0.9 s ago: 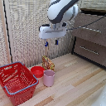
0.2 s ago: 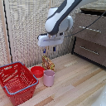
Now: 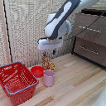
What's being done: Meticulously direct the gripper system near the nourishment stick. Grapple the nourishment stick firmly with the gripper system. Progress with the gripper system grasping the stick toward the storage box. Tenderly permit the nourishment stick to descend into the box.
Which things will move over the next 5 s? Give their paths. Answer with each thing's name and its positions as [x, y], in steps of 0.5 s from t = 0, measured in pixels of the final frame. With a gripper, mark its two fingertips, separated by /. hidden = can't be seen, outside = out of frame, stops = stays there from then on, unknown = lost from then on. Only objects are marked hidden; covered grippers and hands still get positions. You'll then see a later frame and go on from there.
yellow snack bar box: [48, 65] [48, 65] [49, 66] [50, 67] [50, 60] [48, 47] [43, 39] [33, 38] [24, 44] [21, 56] [18, 67]
gripper: [54, 54]/[46, 55] [55, 61]/[46, 63] [55, 63]/[48, 65] [53, 64]/[50, 65] [52, 57]/[50, 57] [50, 45]/[48, 45] [45, 37]/[42, 37] [35, 34]/[32, 35] [23, 40]/[20, 41] [13, 57]/[10, 58] [17, 65]/[14, 66]

